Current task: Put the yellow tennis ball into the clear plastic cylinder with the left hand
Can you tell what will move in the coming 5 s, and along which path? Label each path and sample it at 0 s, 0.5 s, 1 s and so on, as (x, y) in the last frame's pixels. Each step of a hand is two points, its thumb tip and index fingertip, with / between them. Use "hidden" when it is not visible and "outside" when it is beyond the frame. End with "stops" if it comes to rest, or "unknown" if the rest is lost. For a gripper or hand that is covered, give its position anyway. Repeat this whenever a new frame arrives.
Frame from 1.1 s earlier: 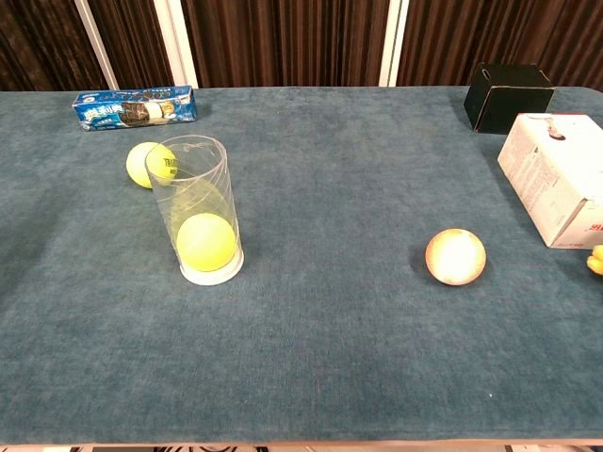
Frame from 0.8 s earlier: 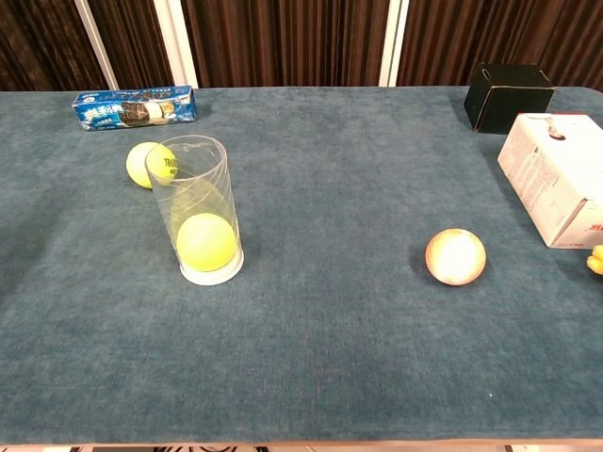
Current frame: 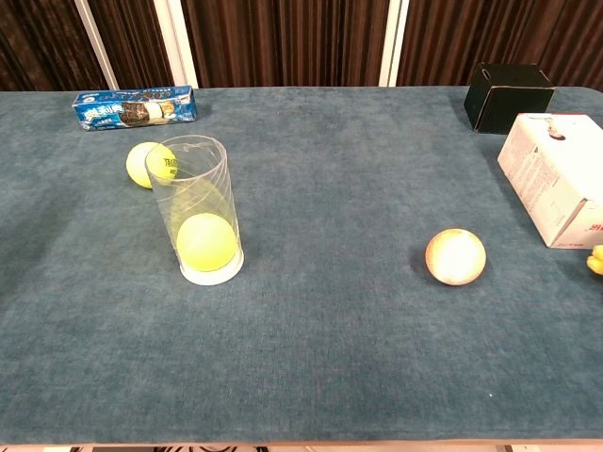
yellow tennis ball: (152, 165) (152, 165) (152, 165) (152, 165) (153, 165) (144, 162) (121, 160) (120, 86) (138, 54) (161, 72) (179, 137)
left five-fingered robot hand: outside outside (51, 158)/(89, 76) (122, 175)/(154, 104) (152, 192)/(180, 135) (151, 189)/(174, 153) (136, 182)/(150, 152) (138, 113)/(152, 79) (157, 83)/(179, 47) (178, 102)/(205, 66) (179, 146)/(219, 99)

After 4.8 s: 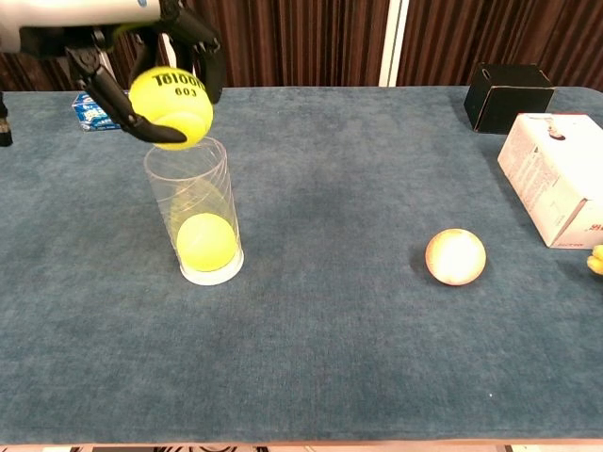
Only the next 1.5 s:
yellow tennis ball: (171, 108) (191, 181) (197, 199) (196, 201)
left five-fingered robot hand: (186, 138)/(215, 102) (170, 157)/(224, 95) (101, 92)/(134, 23) outside

